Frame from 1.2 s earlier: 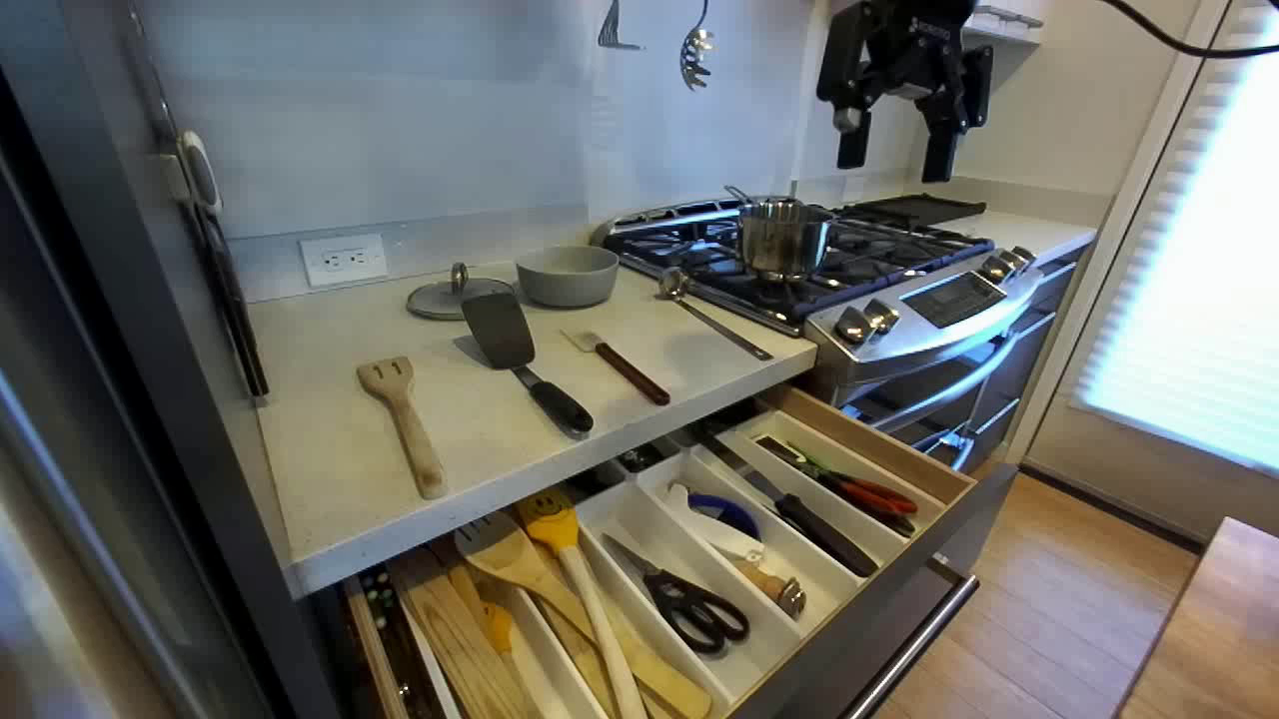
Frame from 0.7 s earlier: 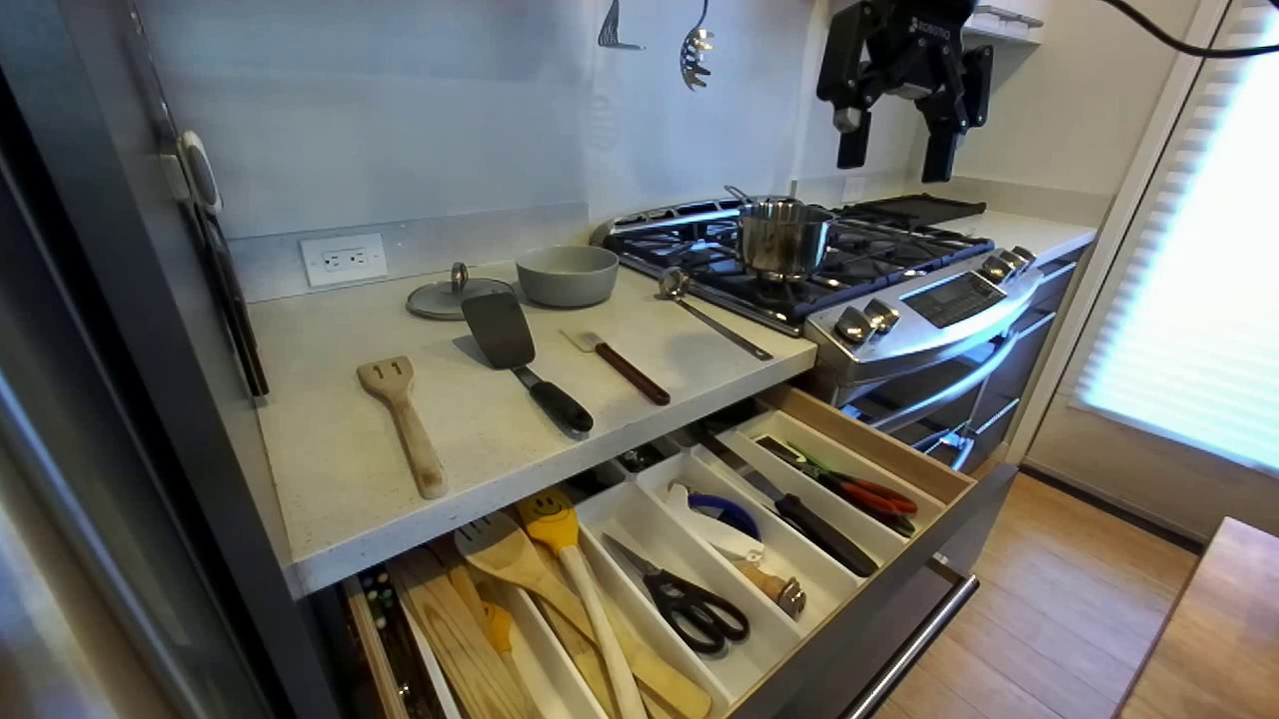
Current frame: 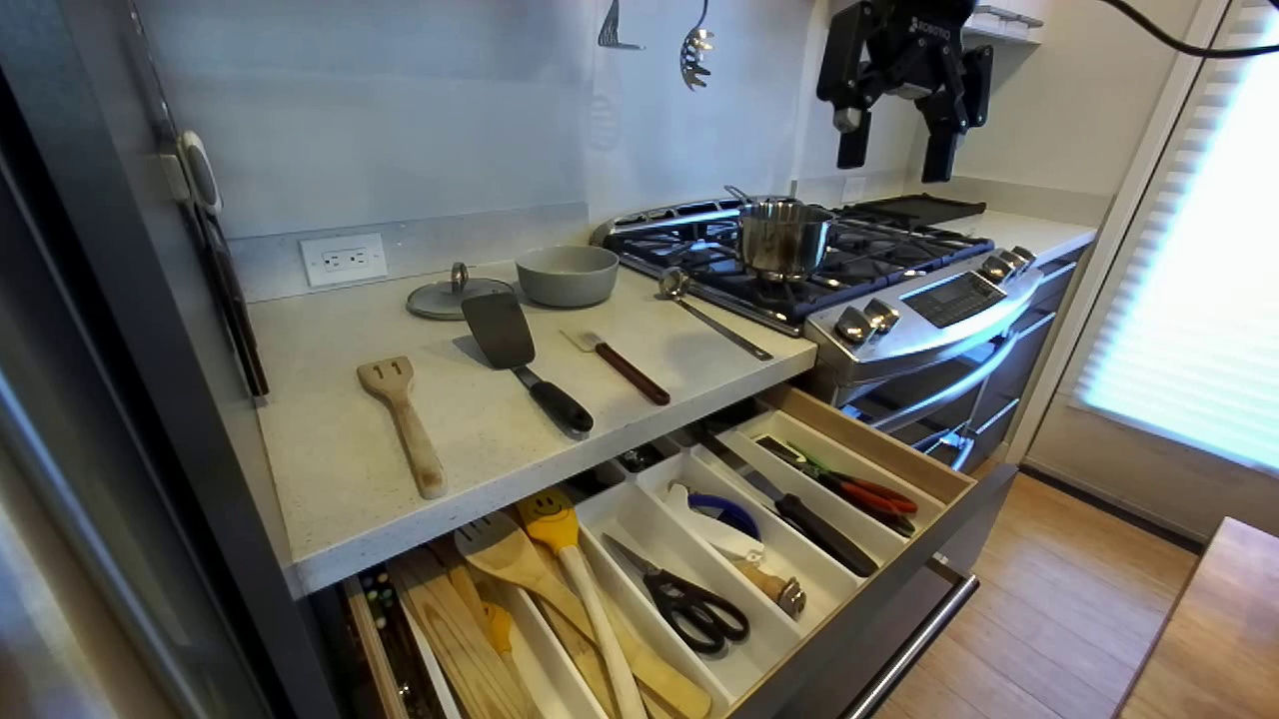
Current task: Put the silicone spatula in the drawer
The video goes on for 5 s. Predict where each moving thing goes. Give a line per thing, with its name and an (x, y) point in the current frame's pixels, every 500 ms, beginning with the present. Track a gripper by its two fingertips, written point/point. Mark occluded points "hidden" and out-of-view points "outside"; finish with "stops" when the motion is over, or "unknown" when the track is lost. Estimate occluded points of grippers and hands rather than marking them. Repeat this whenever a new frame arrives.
silicone spatula with brown handle: (614, 362) (614, 362) (614, 362) (614, 362) (614, 362) (614, 362) (614, 362) (614, 362) (601, 355) (671, 377) (752, 404)
gripper: (934, 182)/(856, 170) (844, 251)/(773, 252) (754, 326)/(697, 345) (728, 328)/(674, 346) (725, 327)/(671, 344) (689, 324)/(635, 339) (652, 350)/(605, 365) (635, 366)/(612, 374) (615, 358)/(604, 362) (620, 346)/(613, 349) (747, 405)/(747, 405)

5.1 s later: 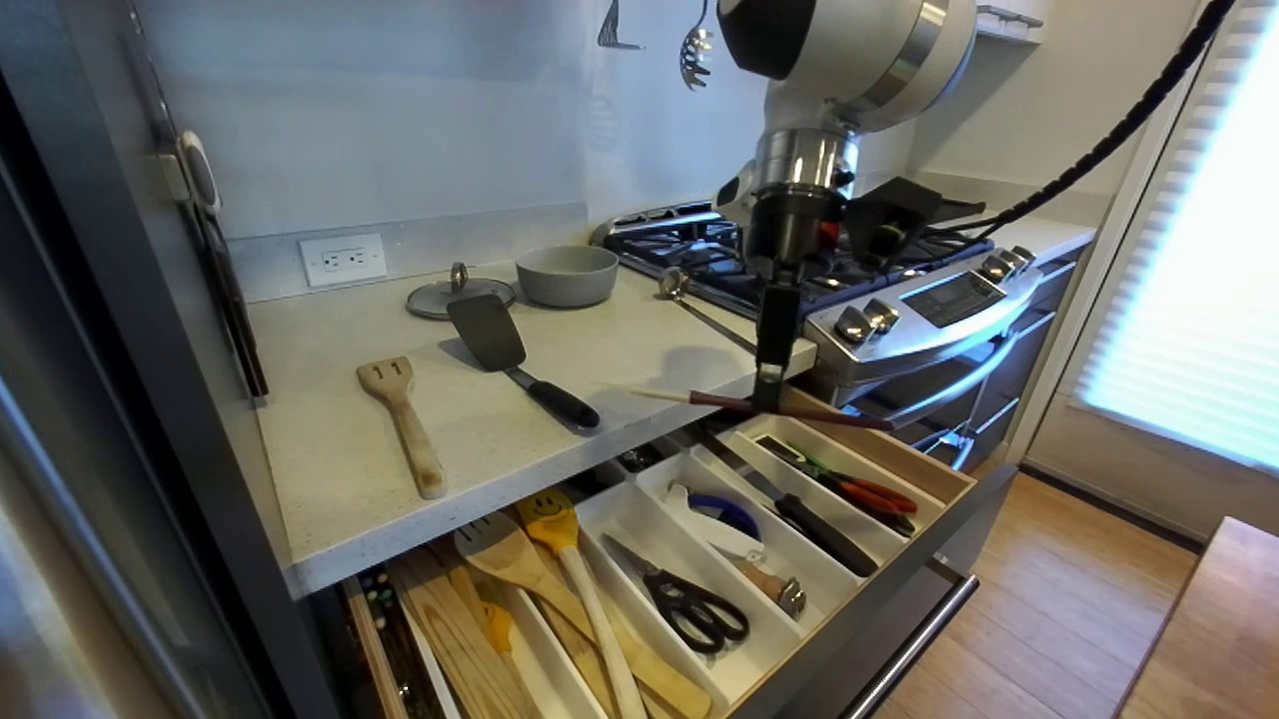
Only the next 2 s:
silicone spatula with brown handle: (763, 407) (808, 477) (811, 483) (802, 473) (797, 467)
gripper: (767, 414)/(767, 414) (817, 481)/(811, 481) (843, 531)/(832, 534) (836, 484)/(827, 490) (797, 470)/(789, 477)

